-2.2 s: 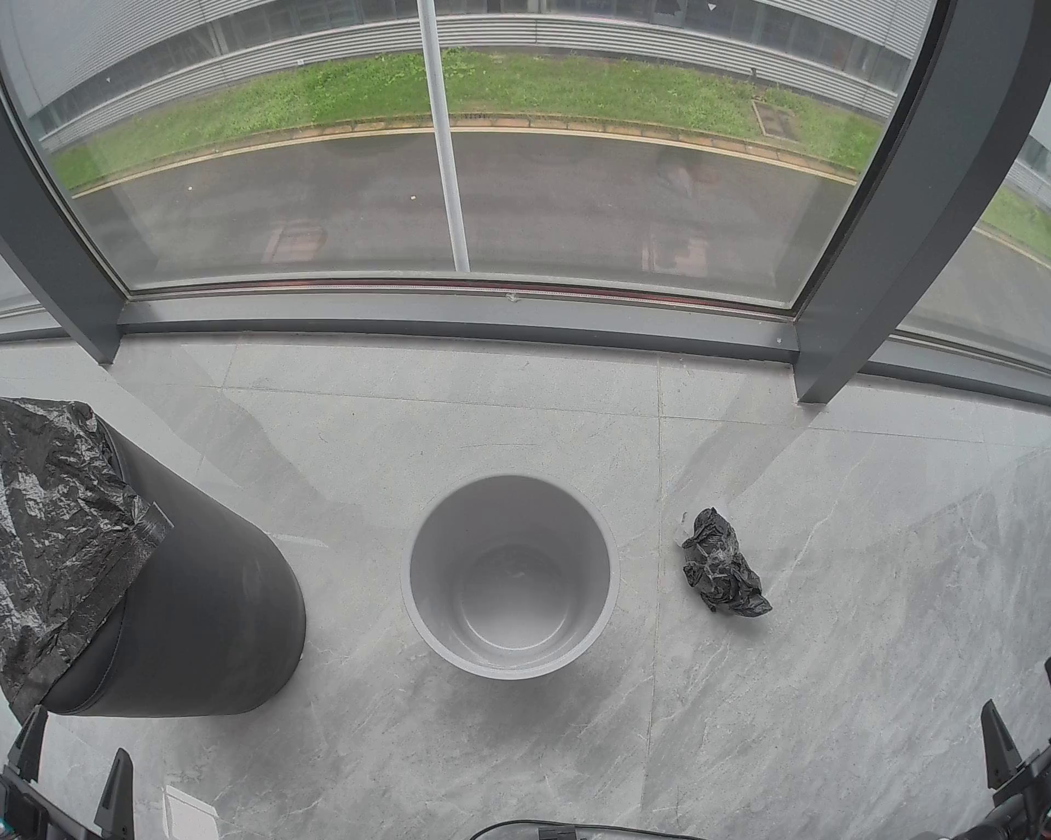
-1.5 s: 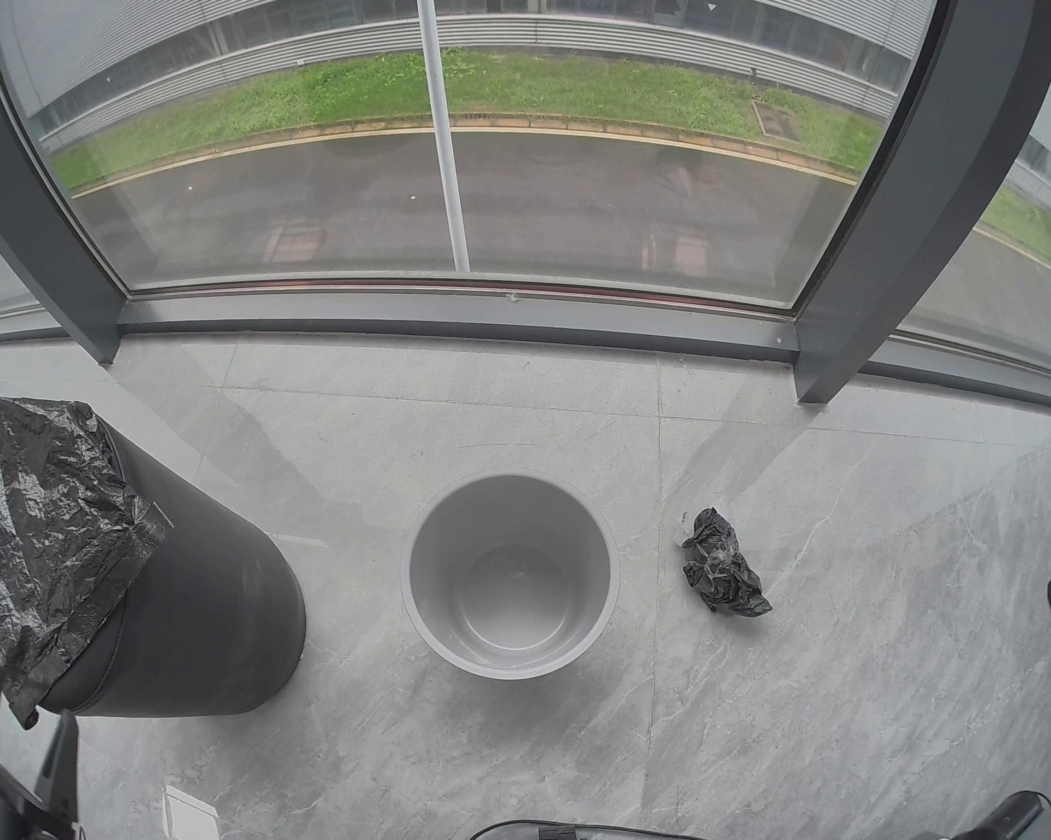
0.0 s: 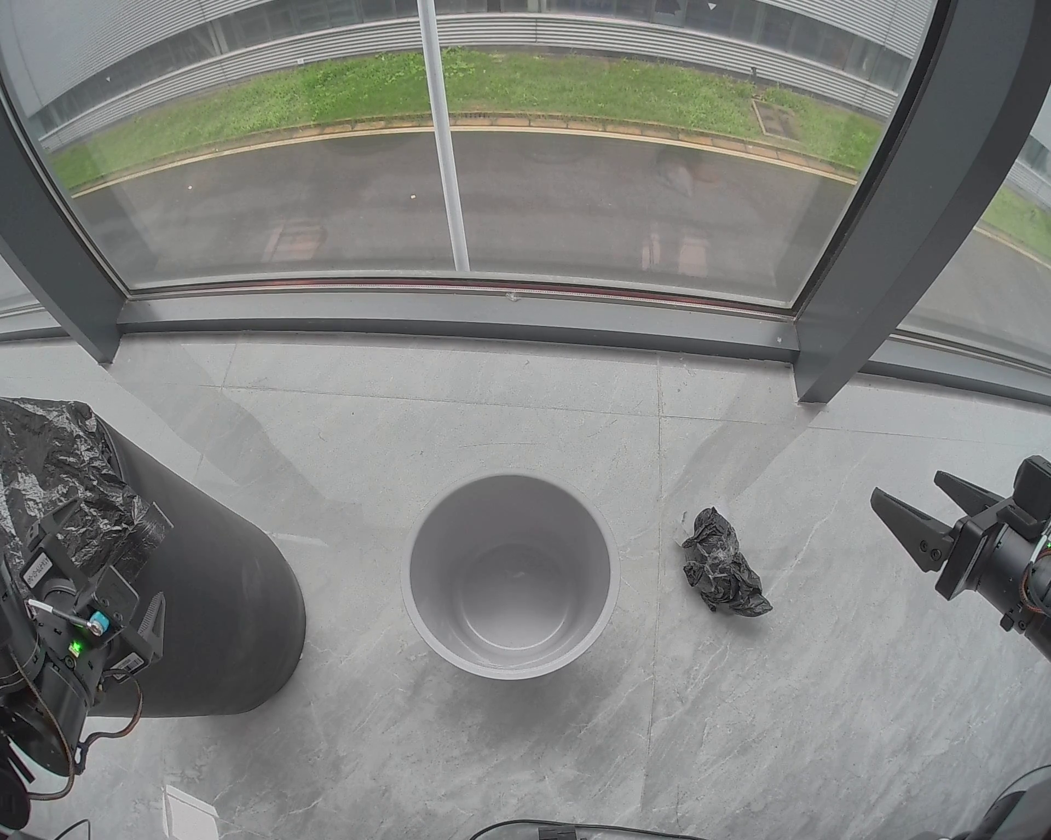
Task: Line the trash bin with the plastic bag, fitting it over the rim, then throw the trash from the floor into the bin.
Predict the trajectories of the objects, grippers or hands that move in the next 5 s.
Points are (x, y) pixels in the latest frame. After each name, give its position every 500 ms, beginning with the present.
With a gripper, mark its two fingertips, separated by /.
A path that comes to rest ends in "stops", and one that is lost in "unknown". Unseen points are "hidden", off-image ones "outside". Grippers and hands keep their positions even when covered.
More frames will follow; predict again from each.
black plastic bin liner: (62, 533) (62, 533) (62, 533) (61, 531) (59, 522) (87, 504) (158, 483) (223, 451) (286, 416) (349, 381) (339, 344)
robot's left gripper: (86, 507)/(160, 597) (90, 487)/(165, 571) (92, 463)/(169, 542) (115, 489)/(140, 515) (122, 476)/(126, 479) (121, 320)/(125, 318) (238, 321)/(241, 318) (259, 314)/(259, 307) (273, 298)/(273, 290) (294, 291)/(294, 282) (272, 286)/(270, 277)
robot's right gripper: (880, 494)/(939, 478) (876, 496)/(935, 480) (875, 499)/(934, 483) (875, 498)/(935, 482) (877, 499)/(936, 482) (877, 499)/(936, 482) (871, 506)/(930, 486) (843, 539)/(902, 510) (695, 474)/(790, 462) (471, 595)/(591, 539) (444, 590)/(557, 538)

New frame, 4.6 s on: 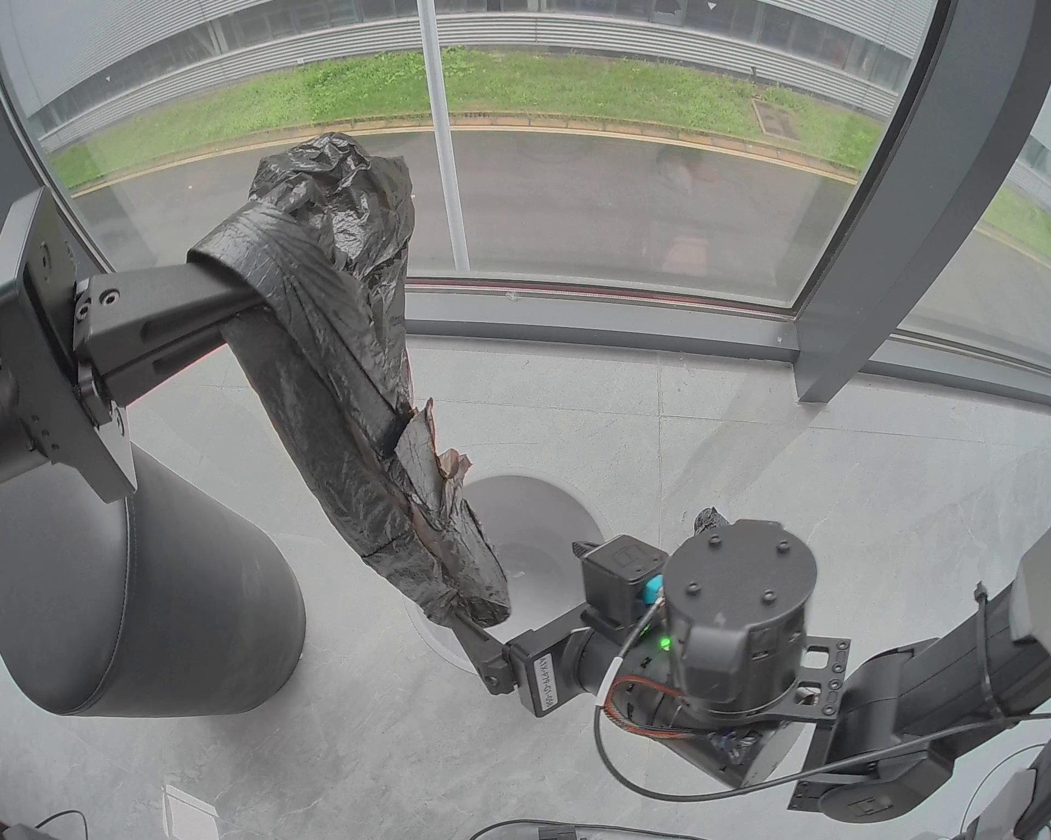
black plastic bin liner: (361, 374) (333, 336) (318, 335) (303, 334) (307, 355) (365, 447) (424, 539) (471, 592) (456, 616) (456, 599) (468, 570)
robot's left gripper: (291, 287)/(291, 278) (269, 287)/(268, 278) (252, 287)/(250, 278) (234, 283)/(231, 273) (217, 287)/(215, 277) (213, 318)/(211, 309) (280, 467)/(280, 462) (344, 551)/(345, 547) (348, 594)/(350, 591) (367, 571)/(369, 568) (384, 521)/(386, 518)
robot's right gripper: (456, 609)/(574, 550) (445, 593)/(556, 542) (446, 591)/(553, 539) (419, 554)/(522, 505) (450, 542)/(485, 526) (506, 592)/(511, 589) (565, 679)/(570, 676) (569, 689)/(573, 687) (532, 702)/(536, 700) (523, 654)/(527, 653) (540, 596)/(544, 596)

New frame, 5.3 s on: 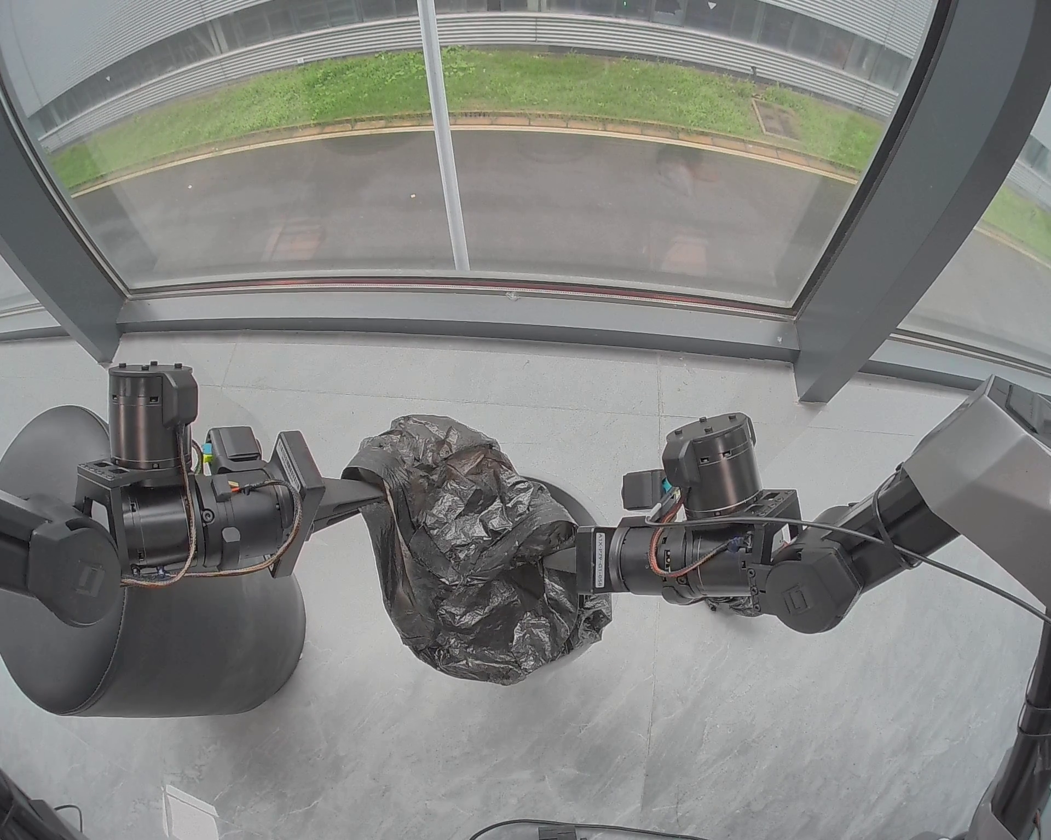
black plastic bin liner: (476, 553) (475, 547) (476, 545) (484, 557) (492, 581) (492, 588) (494, 583) (495, 576) stops
robot's left gripper: (383, 499)/(385, 496) (386, 460)/(388, 457) (387, 492)/(388, 489) (382, 514)/(383, 511) (382, 554)/(383, 551) (389, 591)/(391, 589) (390, 569)/(392, 567) (385, 567)/(388, 564) (377, 559)/(378, 557) stops
robot's right gripper: (547, 560)/(551, 560) (531, 540)/(535, 541) (558, 585)/(562, 585) (596, 591)/(600, 590) (612, 633)/(615, 633) (616, 643)/(619, 643) (621, 603)/(624, 603) (621, 574)/(624, 573) (636, 563)/(639, 563) (612, 559)/(674, 558) (550, 535)/(633, 502)

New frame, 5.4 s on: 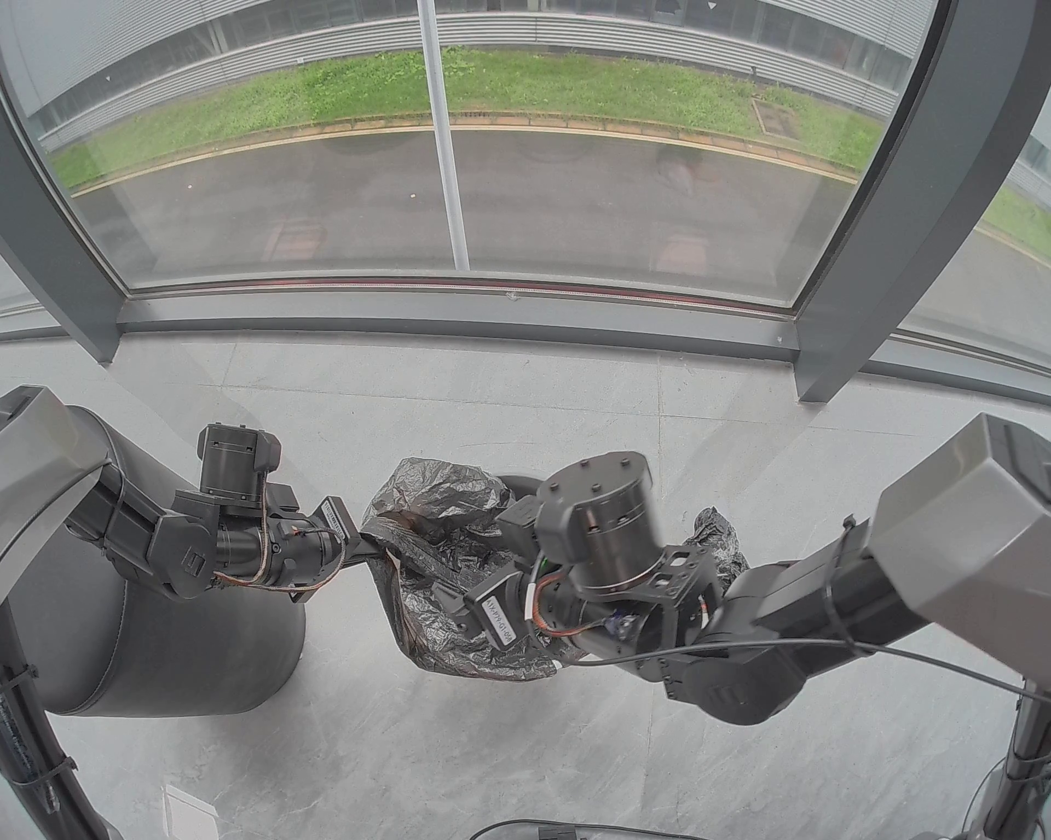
black plastic bin liner: (489, 571) (489, 571) (489, 571) (491, 571) (491, 571) (491, 564) (497, 560) (502, 556) stops
robot's left gripper: (379, 555)/(381, 553) (377, 555)/(379, 553) (378, 555)/(380, 553) (379, 555)/(381, 553) (379, 554)/(381, 552) (376, 552)/(378, 549) (379, 534)/(381, 531) (389, 538)/(390, 537) (380, 538)/(382, 536) (394, 533)/(397, 531) (404, 546)/(428, 534)
robot's right gripper: (442, 586)/(529, 525) (438, 598)/(519, 550) (437, 581)/(515, 539) (450, 587)/(524, 545) (487, 567)/(491, 565) (499, 527)/(502, 525) (536, 473)/(540, 472) (534, 451)/(538, 449) stops

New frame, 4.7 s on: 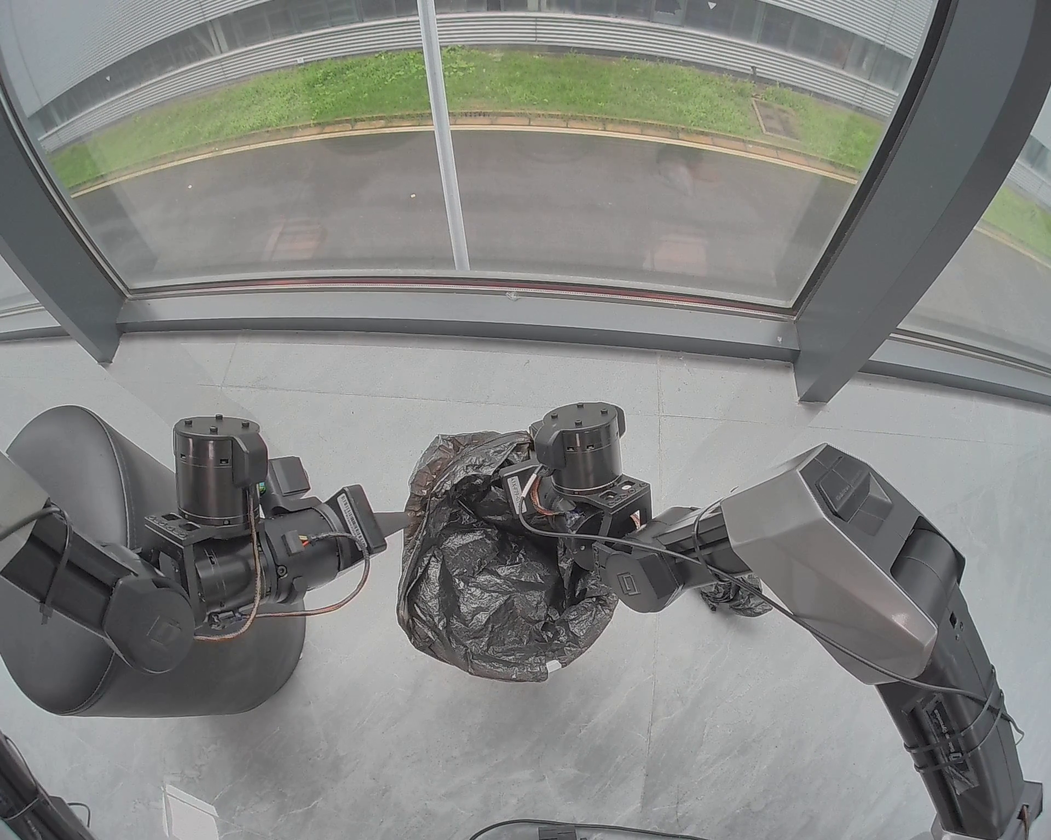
black plastic bin liner: (507, 555) (509, 554) (510, 553) (513, 550) (507, 548) (502, 549) (495, 552) (498, 560) (519, 570) (536, 578) (541, 578)
gray round trash bin: (511, 576) (511, 574) (512, 573) (515, 570) (512, 568) (506, 570) (498, 572) (500, 578) (521, 587) (539, 594) (542, 597)
robot's left gripper: (407, 525)/(409, 524) (377, 554)/(451, 535) (369, 491)/(460, 525) (377, 499)/(458, 538) (352, 460)/(429, 487) (331, 462)/(405, 483) (323, 473)/(395, 490) (328, 493)/(398, 506) (354, 528)/(426, 539) (367, 554)/(438, 567) (371, 571)/(441, 583)
robot's right gripper: (535, 451)/(539, 450) (535, 449)/(539, 447) (534, 437)/(538, 436) (536, 427)/(540, 426) (533, 425)/(537, 424) (531, 426)/(535, 425) (530, 428)/(534, 427) (534, 440)/(537, 439) (542, 456)/(546, 455) (548, 464)/(552, 463) (550, 461)/(554, 460)

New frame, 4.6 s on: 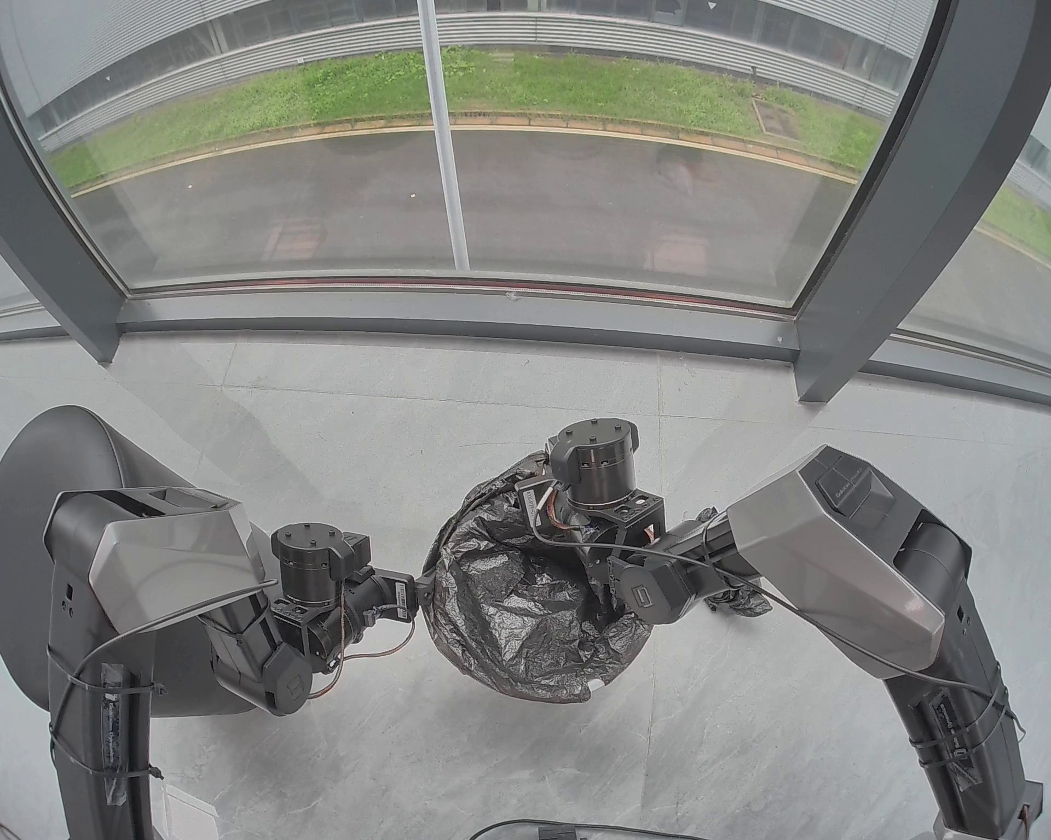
black plastic bin liner: (537, 579) (542, 577) (545, 576) (547, 574) (557, 569) (556, 574) stops
robot's left gripper: (368, 558)/(439, 571) (371, 573)/(441, 584) (373, 581)/(442, 588) (376, 575)/(448, 581) (360, 548)/(436, 554) (306, 509)/(385, 509) (206, 442)/(279, 423) (176, 428)/(241, 397) (177, 433)/(241, 404) (183, 441)/(247, 413) (189, 450)/(254, 423)
robot's right gripper: (549, 466)/(553, 465) (550, 460)/(554, 459) (561, 453)/(565, 452) (523, 456)/(603, 436) (529, 444)/(610, 425) (541, 461)/(624, 441) (496, 489)/(585, 461) (472, 545)/(558, 516) (495, 562)/(576, 533) (507, 549)/(584, 523) (505, 575)/(577, 548)

